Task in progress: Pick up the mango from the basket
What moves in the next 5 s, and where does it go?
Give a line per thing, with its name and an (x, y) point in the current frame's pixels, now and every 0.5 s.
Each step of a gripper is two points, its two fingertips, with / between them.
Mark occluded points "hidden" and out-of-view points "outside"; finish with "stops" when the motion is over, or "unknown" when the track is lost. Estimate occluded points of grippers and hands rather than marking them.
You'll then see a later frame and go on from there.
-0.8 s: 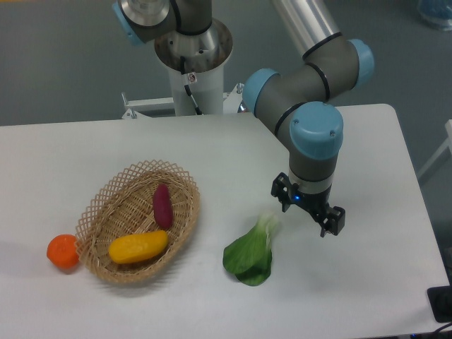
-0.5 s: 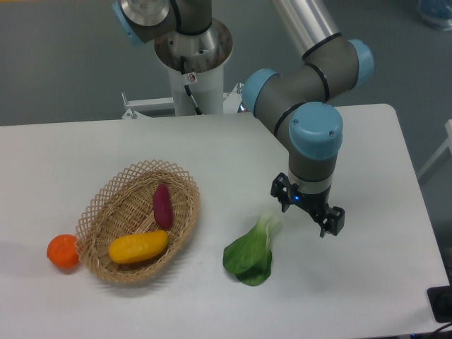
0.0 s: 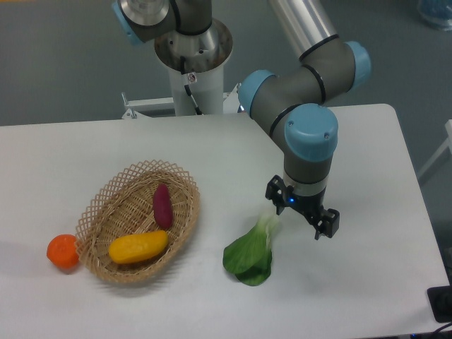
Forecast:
yellow mango: (138, 247) (138, 247) (138, 247) (138, 247) (138, 247) (138, 247) (138, 247) (138, 247) (136, 247) (139, 247) (174, 243)
gripper: (319, 235)/(283, 212) (290, 250)/(252, 229) (235, 269)/(200, 246) (181, 261)/(156, 233) (164, 253)/(145, 222) (157, 253)/(139, 222) (154, 257)/(137, 226) (156, 259)/(140, 230) (151, 251)/(144, 240) (148, 248)/(139, 237) (194, 246)/(182, 235)

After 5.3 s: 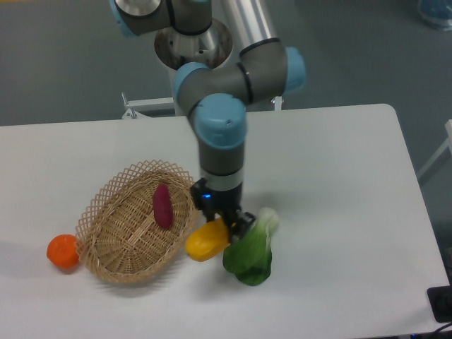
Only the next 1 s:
yellow mango: (208, 239) (249, 230) (292, 213)
gripper: (227, 239)/(213, 229) (270, 227)/(256, 218) (313, 210)/(298, 201)

